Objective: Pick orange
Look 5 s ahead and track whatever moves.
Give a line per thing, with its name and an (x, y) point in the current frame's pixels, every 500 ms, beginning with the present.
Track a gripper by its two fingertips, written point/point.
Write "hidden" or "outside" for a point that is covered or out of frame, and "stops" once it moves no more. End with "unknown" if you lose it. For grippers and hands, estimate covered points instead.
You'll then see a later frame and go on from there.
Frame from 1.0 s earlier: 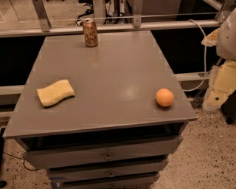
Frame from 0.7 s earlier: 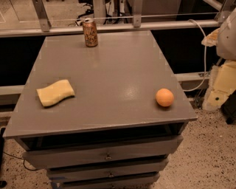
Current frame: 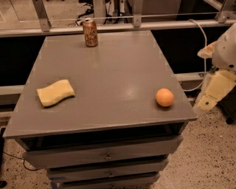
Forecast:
robot gripper: (197, 111)/(198, 55) (188, 110)/(193, 61) (179, 108)/(188, 63) (153, 106)/(164, 65) (124, 103)/(140, 65) (127, 105)/(144, 68) (136, 109)/(153, 73) (146, 112)/(164, 78) (153, 113)/(174, 81) (151, 112)/(171, 84) (152, 106)/(168, 84)

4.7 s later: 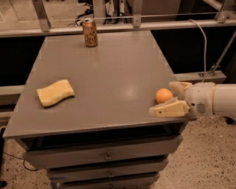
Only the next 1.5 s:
orange: (164, 97) (164, 95) (164, 92) (164, 91)
robot gripper: (151, 111)/(170, 85) (152, 104)/(167, 83) (154, 97)/(164, 82) (155, 93)/(162, 81)

